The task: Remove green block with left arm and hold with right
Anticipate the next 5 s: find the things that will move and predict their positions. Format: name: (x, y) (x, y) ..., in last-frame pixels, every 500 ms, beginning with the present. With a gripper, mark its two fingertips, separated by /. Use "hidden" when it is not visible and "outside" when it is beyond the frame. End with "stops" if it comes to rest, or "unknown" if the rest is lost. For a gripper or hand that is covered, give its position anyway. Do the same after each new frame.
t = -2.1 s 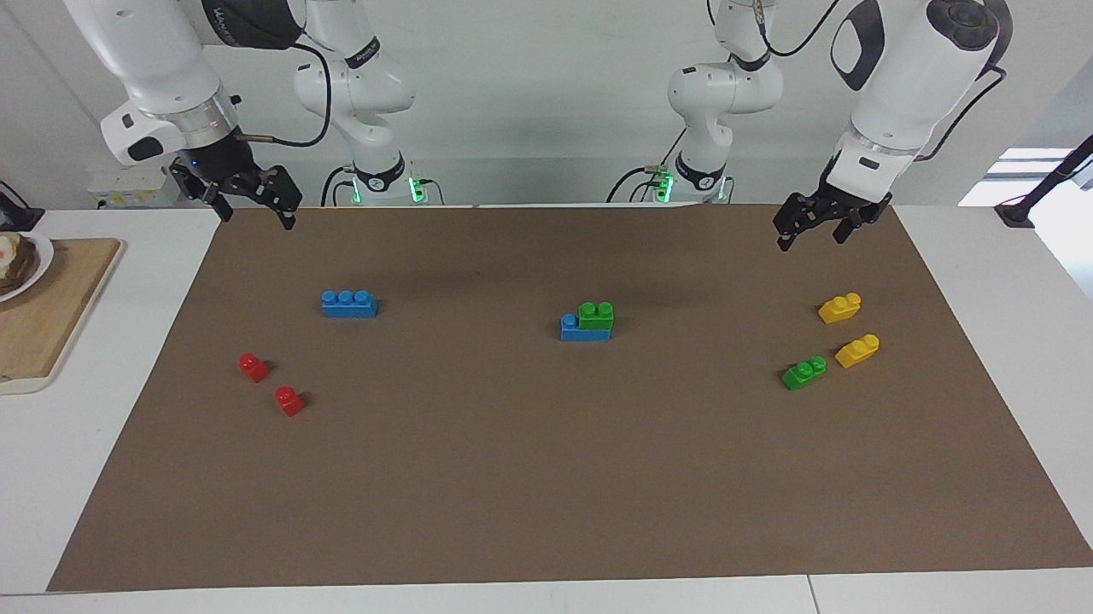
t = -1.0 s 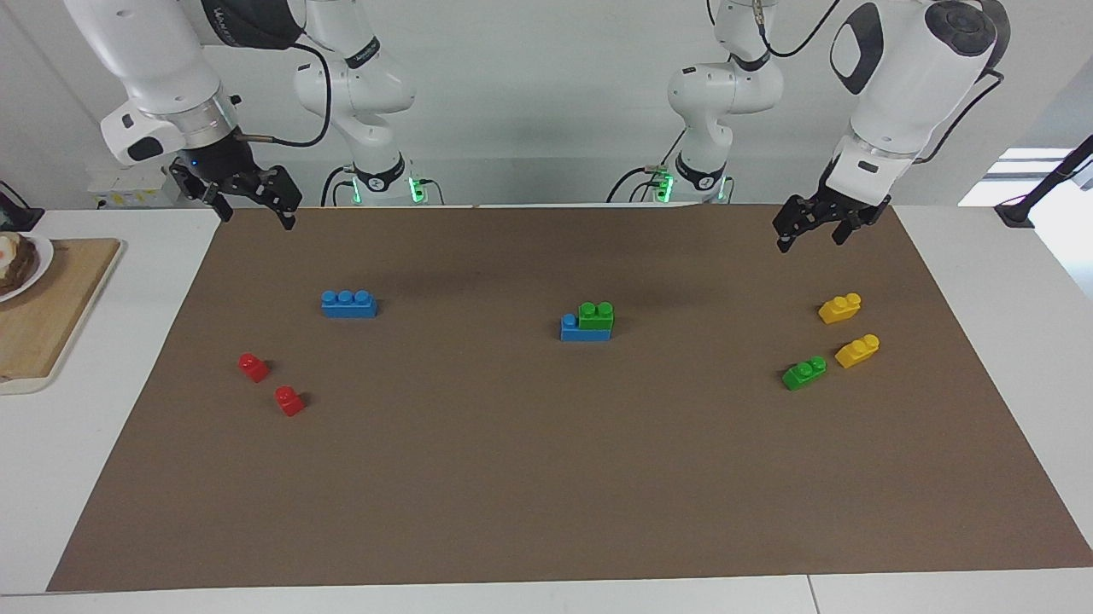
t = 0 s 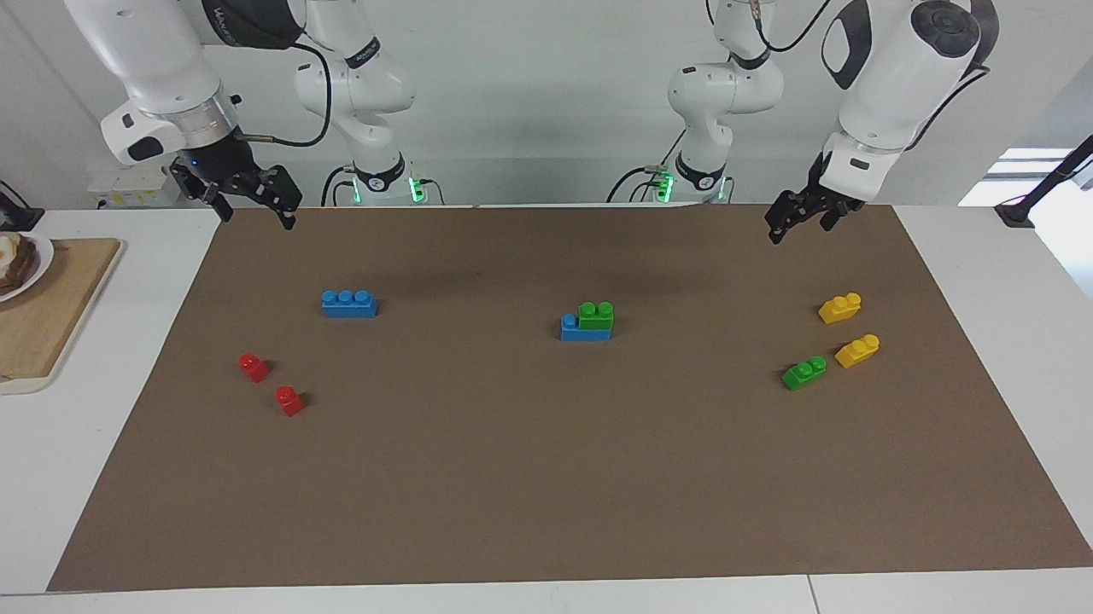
robot's left gripper: (778, 239)/(825, 227) (769, 243)/(804, 219) (726, 270)/(736, 233) (695, 309)/(689, 267) (663, 318)/(650, 277) (649, 327)/(634, 287) (638, 325)/(624, 287) (620, 323)/(606, 287) (615, 324)/(601, 288) (612, 327)/(599, 291) (607, 330)/(594, 295)
robot's right gripper: (230, 217)/(289, 225) (230, 217)/(289, 225) (230, 217)/(289, 225) (229, 217)/(288, 224) (244, 217)/(296, 230) (363, 218)/(379, 252) (454, 231)/(458, 272) (510, 265)/(514, 307) (544, 287)/(546, 327) (559, 298)/(561, 335) (567, 302)/(571, 338)

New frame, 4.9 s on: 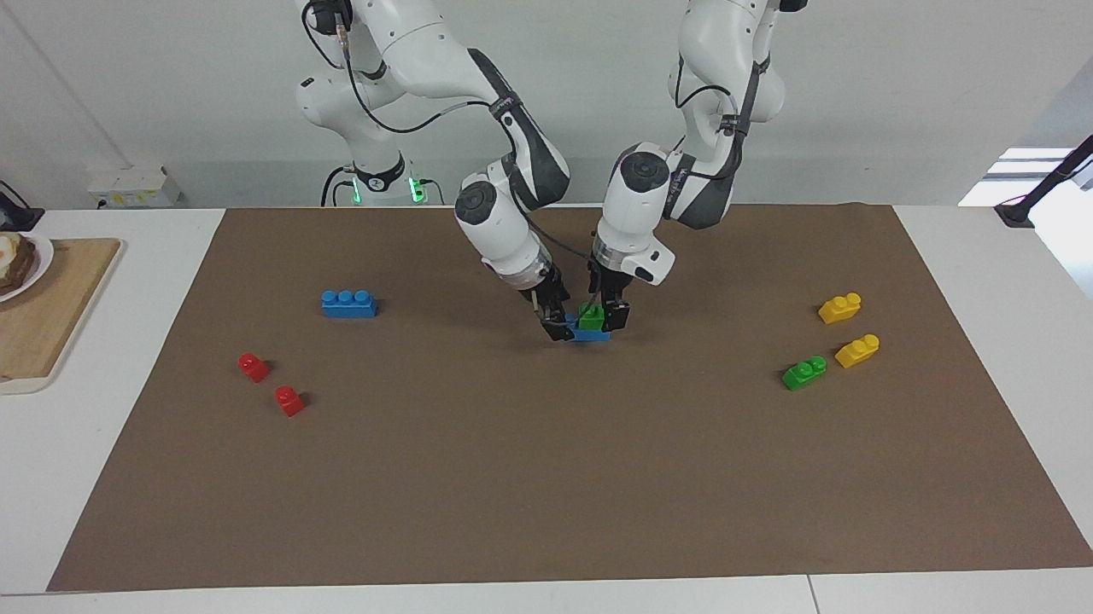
green block: (596, 316) (596, 316) (596, 314) (596, 312) (595, 311) (607, 303) (664, 286) (741, 268) (788, 266) (792, 299) (782, 312)
long blue block: (586, 327) (586, 327) (586, 327) (586, 325) (585, 325) (584, 327) (528, 337) (434, 353) (363, 358) (360, 364) (360, 366)
robot's left gripper: (607, 330)/(594, 295) (607, 330)/(594, 295) (606, 330)/(594, 297) (601, 322)/(596, 309) (600, 322)/(596, 309) (610, 321)/(604, 307) (684, 287)/(679, 273) (748, 280)/(750, 267) (784, 278)/(797, 270) (786, 303)/(800, 299) (773, 317)/(788, 313)
robot's right gripper: (566, 302)/(570, 338) (569, 305)/(572, 340) (566, 311)/(567, 341) (567, 321)/(568, 338) (567, 324)/(568, 338) (566, 327)/(566, 340) (564, 335)/(565, 349) (426, 355)/(426, 372) (346, 358)/(344, 374) stops

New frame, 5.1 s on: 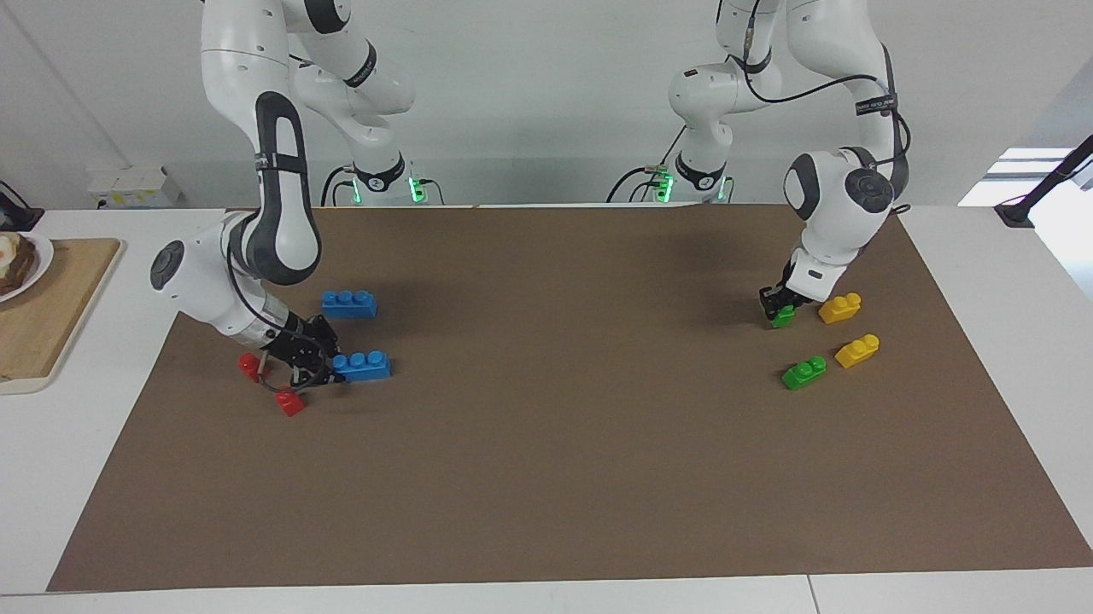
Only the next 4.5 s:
robot's left gripper: (771, 317)/(786, 314) (765, 317)/(779, 314) (754, 317)/(792, 308) (769, 301)/(812, 292) (796, 250)/(844, 240) (819, 230)/(868, 219) (824, 238)/(875, 227) (819, 242)/(872, 233) (817, 236)/(870, 226) (811, 220)/(863, 211)
robot's right gripper: (345, 365)/(342, 380) (344, 349)/(340, 385) (307, 315)/(307, 357) (240, 270)/(273, 297) (205, 233)/(268, 239) stops

